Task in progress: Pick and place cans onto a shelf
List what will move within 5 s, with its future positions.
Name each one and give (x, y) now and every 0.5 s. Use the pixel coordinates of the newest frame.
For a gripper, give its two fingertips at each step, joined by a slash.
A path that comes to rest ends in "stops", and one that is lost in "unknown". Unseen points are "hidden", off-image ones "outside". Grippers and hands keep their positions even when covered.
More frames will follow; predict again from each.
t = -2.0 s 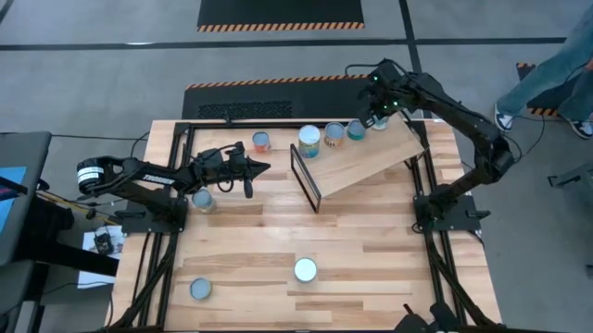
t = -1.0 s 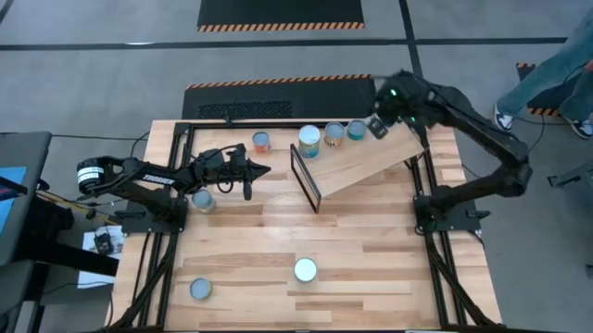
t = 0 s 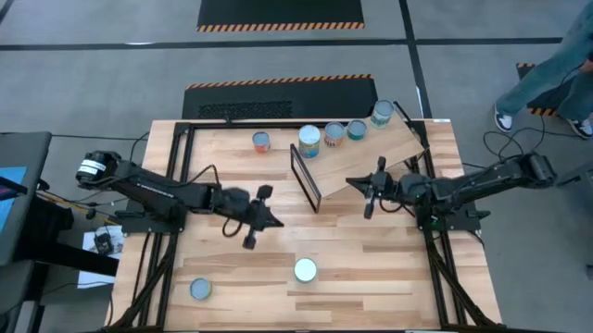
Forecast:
pink-labelled can: hidden hidden hidden hidden hidden (286, 167) (325, 164) (323, 166) stops
robot's left gripper: (284, 226)/(284, 226) (249, 214)/(249, 214) (210, 198)/(213, 204) (203, 197)/(207, 203) (231, 192)/(231, 192) (280, 173)/(280, 173) (317, 169)/(317, 169) (317, 172)/(317, 172) (318, 172)/(318, 174) (319, 170)/(318, 173) (306, 182)/(306, 182)
robot's right gripper: (345, 180)/(345, 180) (346, 189)/(346, 189) (346, 193)/(346, 193) (346, 194)/(346, 193) (346, 194)/(346, 193) (346, 194)/(346, 194) (352, 203)/(352, 203) (353, 204)/(353, 203) (353, 204)/(353, 203) (353, 204)/(353, 203) (351, 199)/(351, 198)

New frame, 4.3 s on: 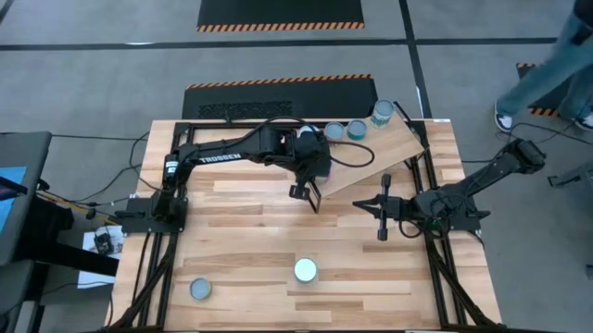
pink-labelled can: (321, 169) (321, 169) (321, 169) (321, 169) (321, 169) (324, 165) (349, 142) hidden (399, 132) stops
robot's left gripper: (319, 171)/(318, 174) (313, 179)/(313, 179) (289, 178)/(289, 178) (266, 168)/(266, 168) (265, 165)/(265, 165) (261, 160)/(261, 160) stops
robot's right gripper: (353, 204)/(353, 203) (352, 203)/(353, 203) (344, 186)/(344, 186) (330, 174)/(331, 169) (322, 177)/(323, 165) (323, 170)/(323, 169) (337, 158)/(337, 158) (382, 138)/(383, 138) (393, 128)/(393, 128) stops

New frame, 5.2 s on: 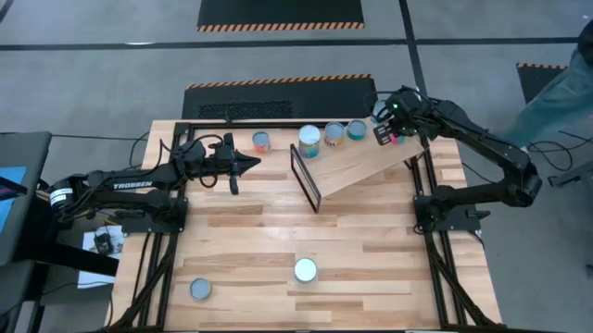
green and yellow can: (201, 289) (201, 289) (201, 289) (201, 289) (201, 289) (201, 289) (201, 289) (201, 289) (201, 289) (203, 287) (211, 277)
robot's left gripper: (261, 160)/(261, 160) (261, 160)/(261, 160) (261, 160)/(261, 160) (261, 160)/(261, 160) (261, 162)/(261, 162) (261, 163)/(261, 163) (250, 209)/(250, 209) (220, 247)/(220, 249) (202, 267)/(202, 274) (203, 272)/(203, 280) (206, 276)/(206, 277)
robot's right gripper: (391, 126)/(392, 125) (389, 127)/(392, 126) (391, 126)/(393, 125) (389, 127)/(395, 125) (390, 113)/(392, 112) (351, 161)/(351, 160) (342, 189)/(342, 188) stops

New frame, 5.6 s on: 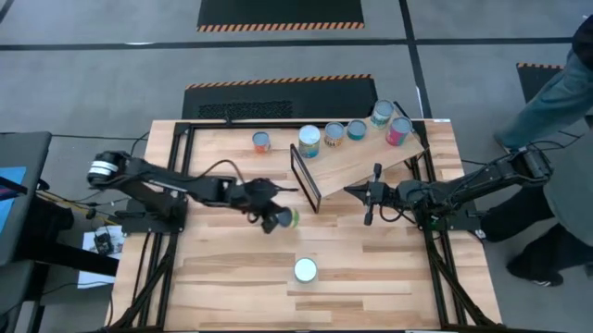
green and yellow can: (287, 217) (307, 228) (307, 230) (308, 231) (308, 231) (308, 231) (307, 231) (307, 231) (307, 230) (322, 229) (357, 185)
robot's left gripper: (283, 211)/(283, 211) (302, 219)/(302, 219) (302, 220)/(302, 221) (302, 216)/(303, 220) (290, 213)/(290, 213) (276, 207)/(276, 207) stops
robot's right gripper: (343, 189)/(343, 188) (343, 189)/(343, 188) (343, 189)/(343, 188) (343, 189)/(343, 188) (343, 189)/(343, 188) (331, 216)/(331, 215) (315, 237)/(315, 229) (310, 244)/(310, 234) (307, 238)/(307, 235) (318, 240)/(318, 240) (351, 198)/(351, 198)

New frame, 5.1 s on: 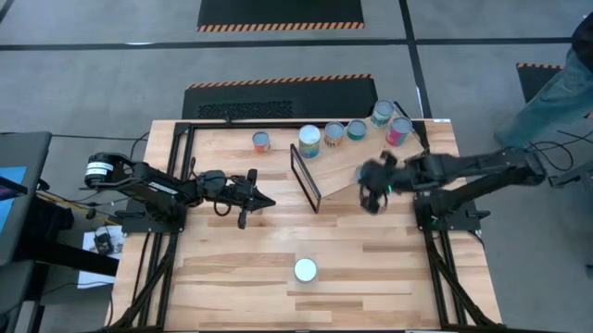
green and yellow can: (365, 174) hidden hidden hidden hidden (371, 146) stops
robot's left gripper: (275, 203)/(275, 203) (275, 204)/(275, 204) (275, 203)/(275, 203) (275, 203)/(275, 203) (275, 203)/(275, 203) (272, 176)/(272, 176) (262, 145)/(264, 150) (259, 142)/(261, 149) (258, 140)/(260, 149) (262, 141)/(263, 150) (261, 147)/(261, 148)
robot's right gripper: (357, 184)/(357, 184) (367, 151)/(368, 151) (362, 150)/(363, 149) (361, 152)/(364, 149) (362, 147)/(364, 143) (341, 179)/(341, 179) (340, 184)/(340, 183) stops

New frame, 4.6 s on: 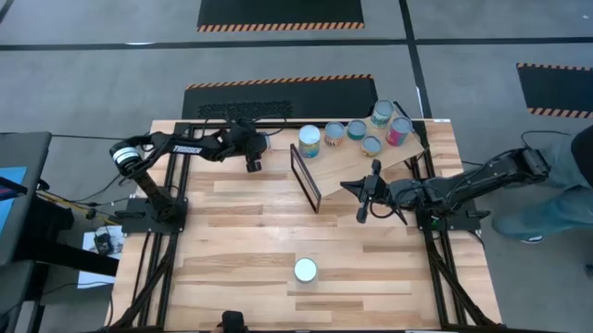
orange-labelled can: (262, 142) (258, 141) (263, 145) (300, 154) (335, 169) hidden hidden hidden hidden hidden (345, 154)
robot's left gripper: (263, 142)/(264, 150) (261, 145)/(261, 146) (264, 152)/(264, 152) (301, 164)/(301, 164) (337, 174)/(337, 174) (349, 162)/(349, 162) (351, 156)/(351, 156) (351, 155)/(352, 156) (351, 155)/(352, 157) (356, 151)/(356, 153) (363, 180)/(363, 180)
robot's right gripper: (340, 184)/(340, 183) (340, 187)/(340, 186) (352, 197)/(352, 197) (366, 205)/(366, 205) (367, 205)/(367, 205) (369, 212)/(369, 212) stops

